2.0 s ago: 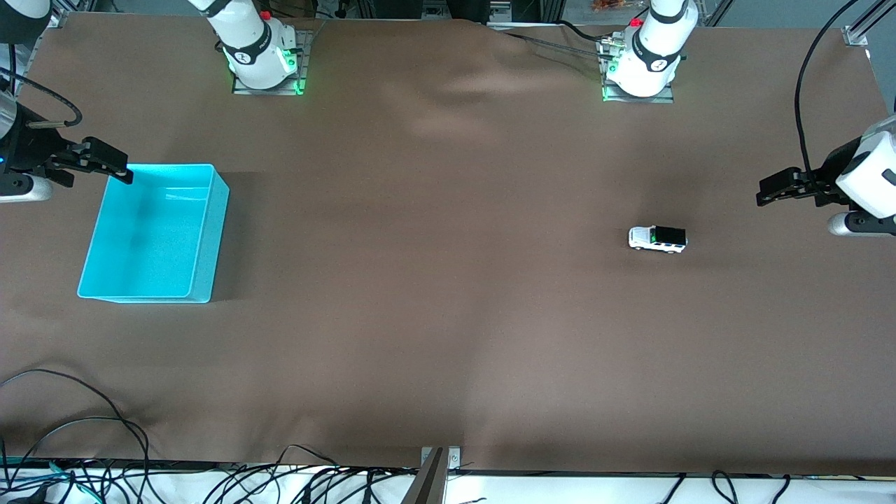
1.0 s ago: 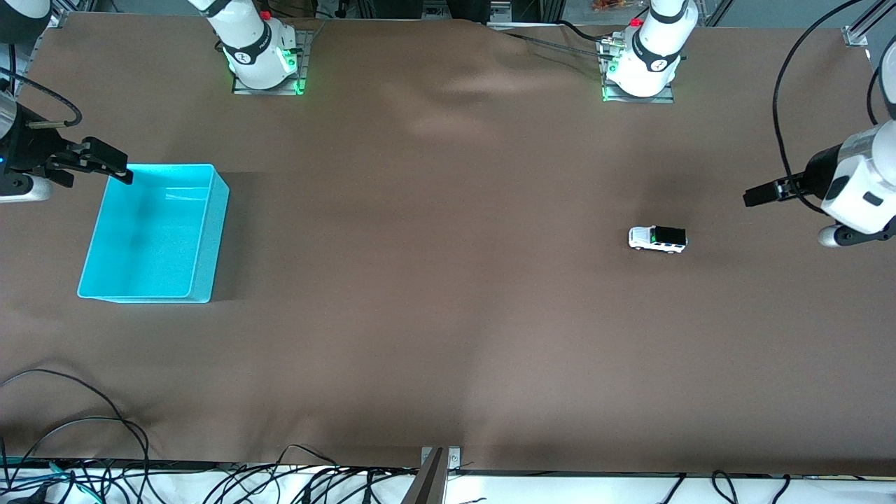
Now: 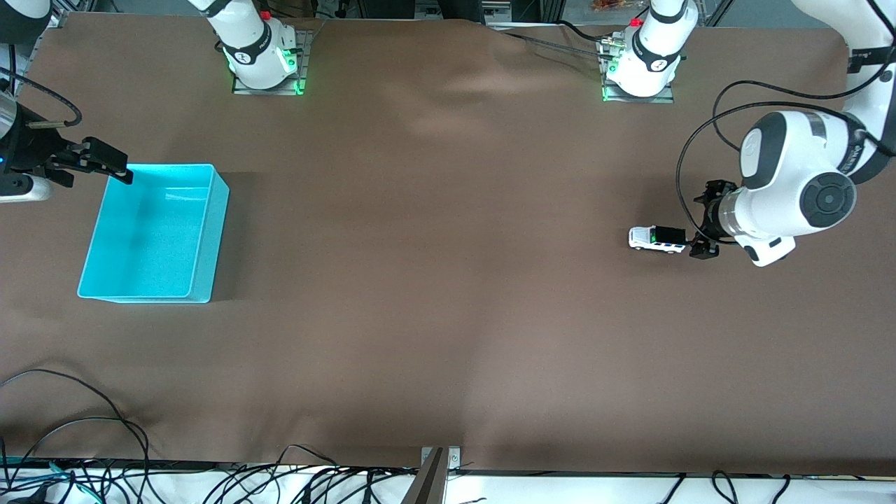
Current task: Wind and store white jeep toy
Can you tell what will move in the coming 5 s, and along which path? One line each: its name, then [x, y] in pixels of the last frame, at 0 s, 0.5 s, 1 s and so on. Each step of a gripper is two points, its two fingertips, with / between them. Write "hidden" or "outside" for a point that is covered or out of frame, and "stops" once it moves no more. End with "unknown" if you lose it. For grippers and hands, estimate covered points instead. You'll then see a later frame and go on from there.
white toy jeep with black roof: [658, 239] [658, 239] [658, 239] [658, 239] [643, 239] [627, 238] [622, 237] [630, 238] [655, 242] [684, 244] [694, 245]
robot's left gripper: [686, 243]/[696, 203] [674, 249]/[675, 211] [666, 256]/[664, 221] [666, 251]/[664, 229] [664, 251]/[662, 233] [635, 246]/[633, 228] [626, 245]/[625, 227] [635, 246]/[633, 228] [665, 250]/[663, 232] [694, 252]/[692, 234] [709, 253]/[706, 235]

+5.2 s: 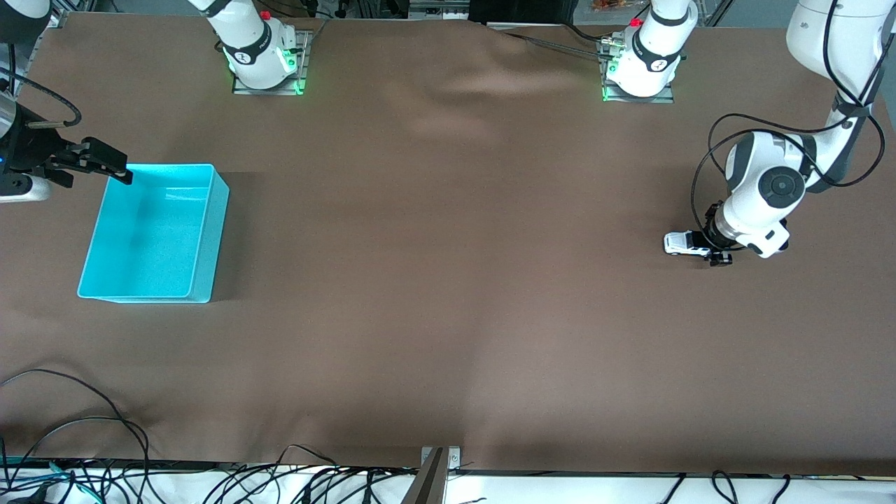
white toy jeep with black roof: [693, 245] [650, 242] [608, 240] [555, 236] [484, 233] [416, 230] [361, 229] [307, 227] [303, 227] stops
robot's left gripper: [712, 264]/[709, 235] [755, 265]/[758, 225] [783, 261]/[803, 221] [794, 248]/[837, 223] [815, 236]/[867, 221] [796, 229]/[848, 216] [781, 223]/[833, 212] stops

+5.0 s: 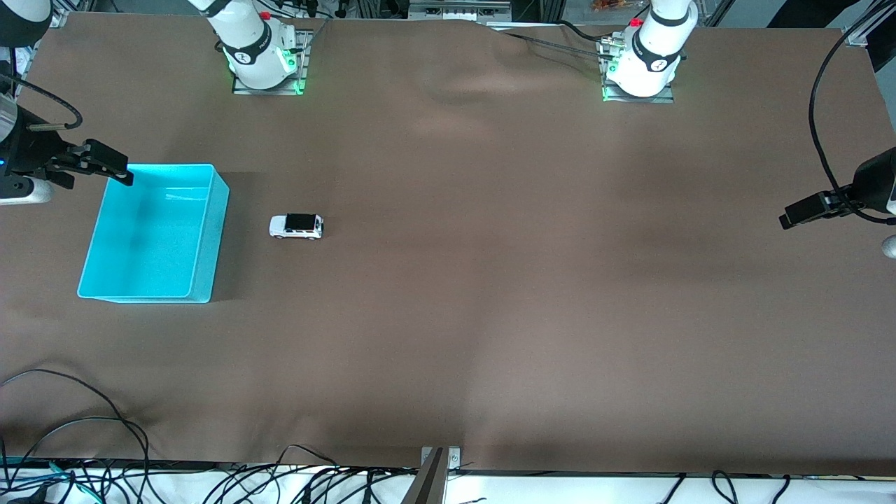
robot's right gripper: [74, 183]/[128, 180] [75, 183]/[128, 180] [74, 183]/[128, 180] [74, 184]/[128, 181] [62, 183]/[118, 181] [63, 184]/[117, 183] [68, 186]/[121, 187] [78, 187]/[129, 190] [119, 183]/[165, 195] [183, 196]/[216, 222] [226, 197]/[250, 228]

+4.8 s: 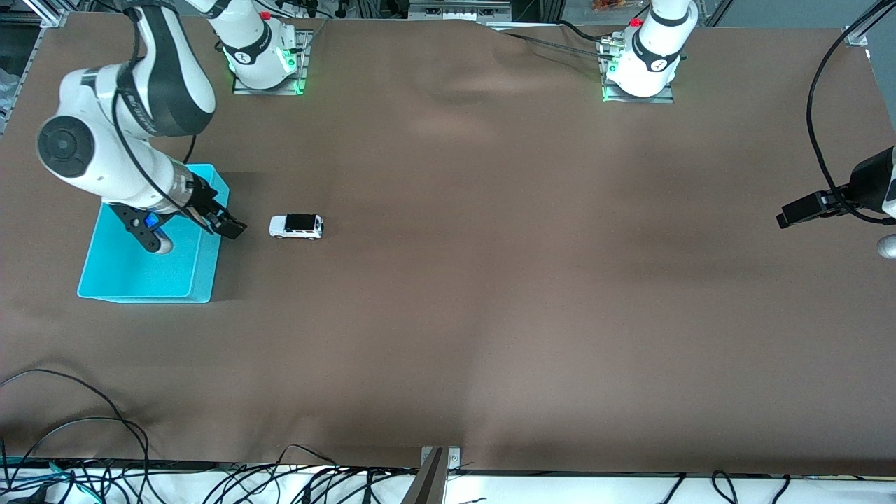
white toy jeep with black roof: [297, 227] [297, 227] [297, 227] [297, 227] [297, 227] [297, 227] [296, 227] [283, 228] [263, 231] [227, 220] [181, 210]
robot's right gripper: [214, 197]/[240, 227] [246, 200]/[262, 233] [272, 203]/[282, 236] [282, 205]/[288, 239] [289, 204]/[293, 238] [294, 204]/[297, 238] [298, 215]/[299, 236] [289, 226]/[289, 245] [265, 223]/[268, 242] [229, 210]/[240, 227] [168, 200]/[184, 214]

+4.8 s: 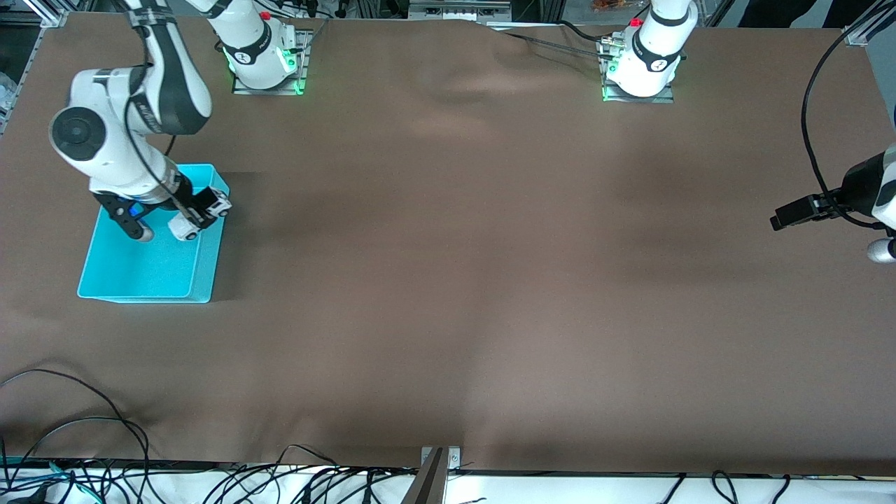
white toy jeep with black roof: [200, 214] [151, 203] [139, 203] [154, 216] [158, 218] [162, 219] stops
robot's right gripper: [194, 204]/[208, 220] [144, 195]/[162, 207] [131, 197]/[150, 205] [145, 210]/[165, 216] [149, 212]/[168, 219] [153, 213]/[172, 219] [146, 211]/[177, 220] [135, 199]/[170, 210] [107, 187]/[144, 198] [87, 184]/[124, 199] [87, 177]/[131, 188]

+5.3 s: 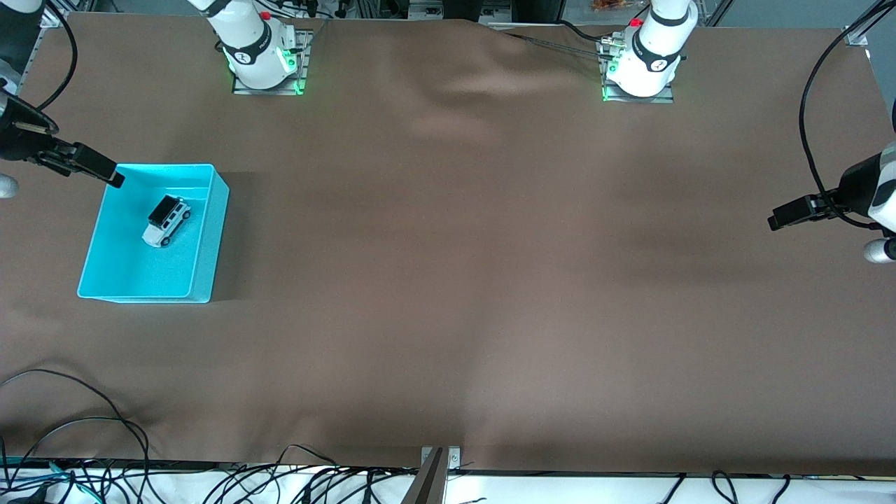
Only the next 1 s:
robot's right gripper: [72, 172]/[118, 182] [92, 173]/[142, 179] [99, 175]/[151, 174]

